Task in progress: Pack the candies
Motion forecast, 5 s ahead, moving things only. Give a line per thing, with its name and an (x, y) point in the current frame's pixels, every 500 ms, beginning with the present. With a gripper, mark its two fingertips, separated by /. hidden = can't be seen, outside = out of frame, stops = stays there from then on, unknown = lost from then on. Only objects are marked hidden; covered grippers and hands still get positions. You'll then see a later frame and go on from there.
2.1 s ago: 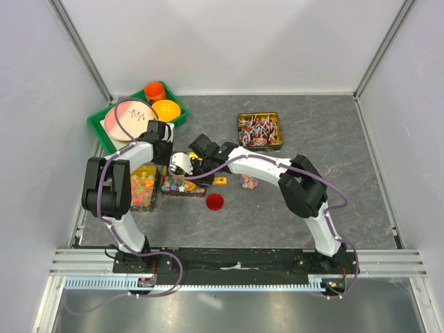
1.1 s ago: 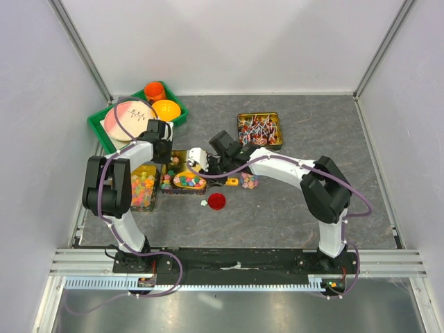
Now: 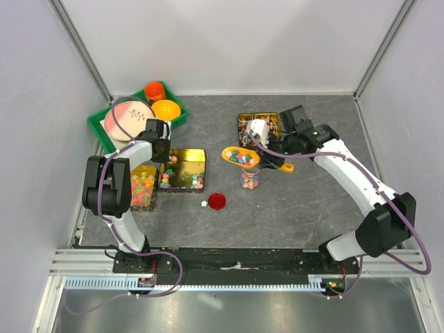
orange plastic scoop: (252, 160) (278, 165) (286, 164) (284, 163) (284, 162) (281, 160) (278, 161) (269, 156) (244, 153) (223, 157) (216, 155)
gold tin of star candies: (182, 171) (182, 171) (182, 171) (182, 171) (182, 171) (182, 171) (182, 171) (182, 171) (183, 170) (192, 167) (195, 173)
robot's left gripper: (165, 161)/(165, 161) (165, 161)/(165, 161) (165, 161)/(165, 161) (165, 160)/(165, 160) (165, 160)/(165, 160) (165, 160)/(165, 160) (165, 160)/(165, 160) (165, 160)/(165, 160) (165, 160)/(165, 160) (180, 156)/(180, 156) (188, 165)/(188, 165)
robot's right gripper: (258, 166)/(260, 161) (286, 170)/(287, 165) (292, 169)/(293, 164) (289, 167)/(290, 162) (289, 166)/(290, 160) (287, 164)/(287, 158) (285, 164)/(285, 158) (283, 161)/(283, 155) (256, 153)/(255, 146) (234, 155)/(233, 148) (228, 156)/(227, 149)

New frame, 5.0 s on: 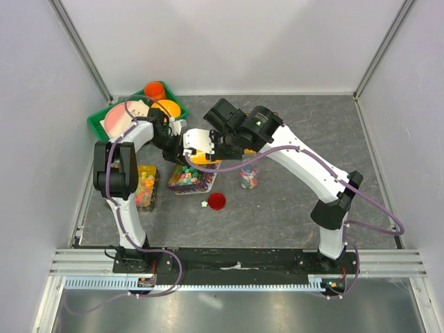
orange plastic scoop: (216, 155) hidden (212, 170) (204, 172) (199, 174) hidden hidden (190, 180) stops
gold tin of star candies: (195, 173) (191, 173) (190, 173) (190, 172) (189, 171) (186, 171) stops
red jar lid: (216, 201) (216, 201) (214, 198) (211, 215) (212, 219) stops
robot's left gripper: (188, 165)/(188, 165) (175, 159)/(175, 159) (172, 159)/(172, 159) (171, 159)/(171, 159) (171, 158)/(171, 158) (168, 158)/(168, 158) stops
robot's right gripper: (228, 156)/(227, 149) (232, 155)/(232, 148) (222, 165)/(220, 159) (211, 170)/(209, 164) (207, 175)/(205, 170) (197, 181)/(196, 176) (194, 184)/(194, 179) (194, 185)/(194, 180) (194, 185)/(195, 180) (195, 186)/(196, 180) (199, 184)/(200, 179)

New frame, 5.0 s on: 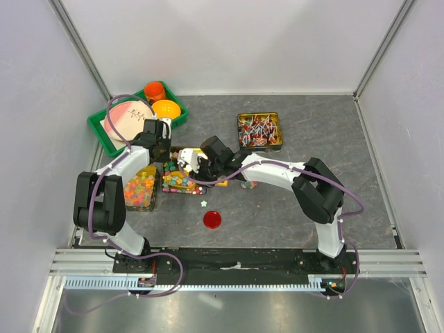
orange plastic scoop: (193, 180) (193, 175) (197, 169) (233, 157) (269, 162) (281, 163) (283, 159) (283, 156) (283, 156) (281, 158) (279, 159)
robot's right gripper: (198, 184)/(199, 179) (201, 179)/(202, 174) (203, 176)/(204, 171) (242, 161)/(243, 156) (276, 167)/(277, 161) (287, 168)/(287, 162) (288, 164)/(288, 158) (288, 160)/(289, 154) (287, 161)/(288, 155) stops

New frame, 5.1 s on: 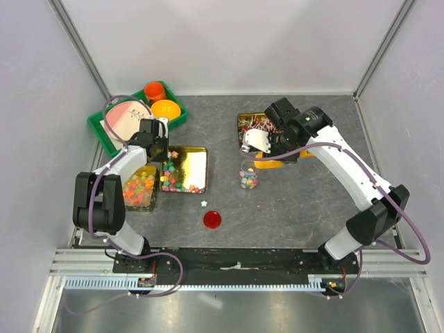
orange plastic scoop: (279, 159) (283, 156) (302, 147) (318, 145) (318, 149) (312, 157) (308, 155) (310, 158) (315, 157) stops
gold tin of star candies: (184, 170) (184, 168) (186, 160) (187, 150) stops
robot's left gripper: (165, 158)/(165, 158) (166, 158)/(166, 158) (167, 149)/(167, 149) (169, 140)/(169, 140) (170, 141)/(170, 141) (167, 140)/(172, 140) (163, 133)/(173, 134) (159, 143)/(172, 145) (150, 150)/(170, 153) (138, 154)/(158, 155) (133, 156)/(152, 155)
robot's right gripper: (285, 162)/(285, 156) (285, 161)/(286, 155) (305, 156)/(309, 150) (321, 150)/(326, 147) (321, 155)/(326, 152) (312, 162)/(317, 160) (308, 162)/(314, 159) (307, 161)/(321, 153) (265, 175)/(271, 160) (234, 217)/(232, 199) (218, 223)/(215, 205)

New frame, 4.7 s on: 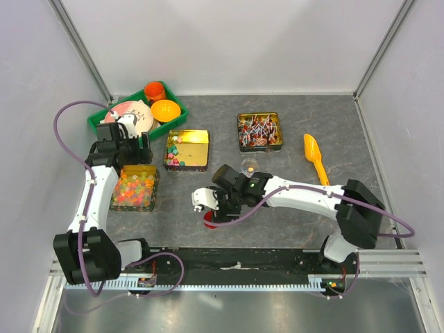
red jar lid: (212, 219) hidden hidden hidden hidden (237, 166) (278, 142) (286, 134) (290, 133) (295, 134) (293, 143)
clear candy jar: (250, 175) (250, 175) (250, 175) (250, 175) (250, 175) (250, 175) (250, 175) (252, 176) (257, 180) (261, 184) (263, 192)
robot's left gripper: (133, 156)/(153, 155) (133, 156)/(153, 156) (133, 157)/(152, 156) (133, 157)/(152, 156) (136, 157)/(154, 156) (182, 157)/(195, 168) (225, 162)/(233, 177) (240, 175)/(245, 191) (249, 180)/(252, 198) (257, 184)/(261, 202) (266, 191)/(269, 209)
robot's right gripper: (224, 220)/(221, 202) (217, 227)/(214, 209) (215, 229)/(212, 211) (214, 231)/(211, 214) (214, 228)/(212, 213) (243, 159)/(249, 141) (278, 144)/(288, 128) (284, 142)/(295, 126) (286, 141)/(298, 126) (293, 142)/(306, 127) (295, 148)/(307, 133)

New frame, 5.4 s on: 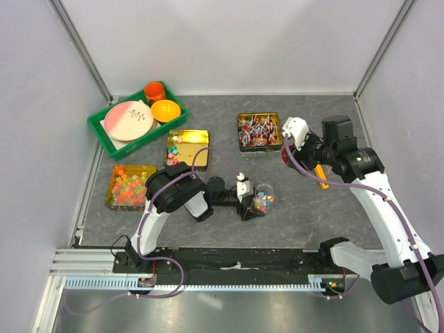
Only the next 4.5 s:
red jar lid: (289, 155) (272, 178) (264, 191) (263, 194) (265, 194) (266, 193) stops
robot's right gripper: (288, 163)/(297, 148) (270, 187)/(274, 173) (266, 198)/(268, 183) (266, 200)/(267, 184) (267, 200)/(268, 184) (266, 199)/(268, 184) (265, 201)/(268, 178) (261, 184)/(263, 168) (262, 182)/(264, 172) (263, 186)/(265, 177)

